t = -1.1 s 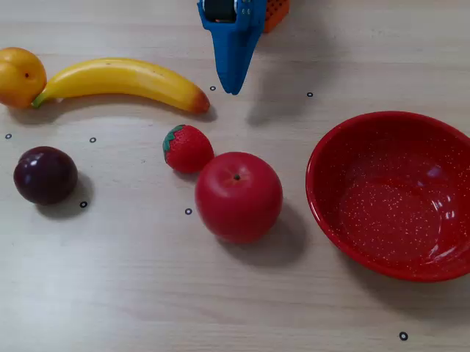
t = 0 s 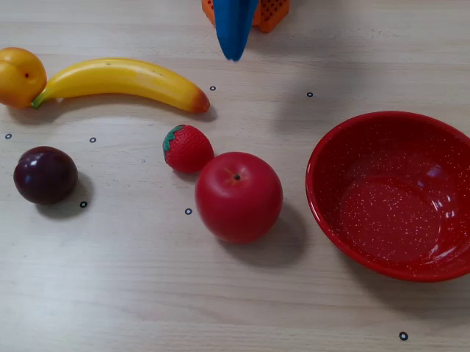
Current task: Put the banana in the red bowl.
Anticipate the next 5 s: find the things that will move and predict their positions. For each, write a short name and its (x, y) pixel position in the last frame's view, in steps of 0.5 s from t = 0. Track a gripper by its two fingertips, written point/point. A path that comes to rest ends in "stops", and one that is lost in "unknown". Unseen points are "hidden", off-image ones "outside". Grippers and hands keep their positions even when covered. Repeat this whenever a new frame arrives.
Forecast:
yellow banana: (123, 80) (123, 80) (123, 80) (123, 80) (125, 77) (127, 75) (131, 72) (147, 44) (182, 18) (332, 64) (417, 134)
yellow-orange peach: (17, 78) (17, 78) (17, 78) (17, 78) (16, 77) (16, 76) (19, 78) (29, 74) stops
blue gripper: (236, 59)/(228, 58) (175, 32)/(168, 32) (126, 24)/(131, 21) (109, 52)/(123, 16) (118, 78)/(129, 38) (126, 99)/(133, 57) (128, 97)/(132, 58) (143, 69)/(145, 30) (177, 48)/(179, 5) (325, 102)/(307, 51) (409, 174)/(380, 124)

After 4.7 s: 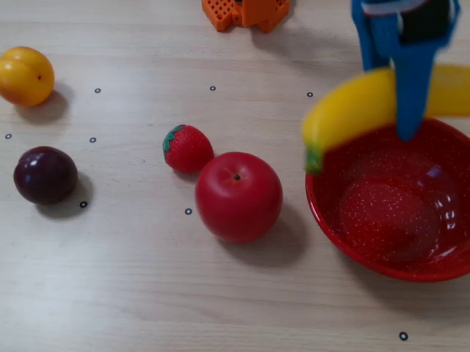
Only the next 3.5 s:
yellow banana: (413, 95) (420, 161) (431, 188) (422, 180) (424, 185) (423, 183) (421, 180) (421, 178)
blue gripper: (405, 139)/(375, 84) (412, 197)/(383, 150) (436, 216)/(377, 165) (372, 158)/(365, 153) (287, 32)/(282, 28) (256, 46)/(249, 44) (237, 95)/(230, 94) (237, 95)/(230, 94)

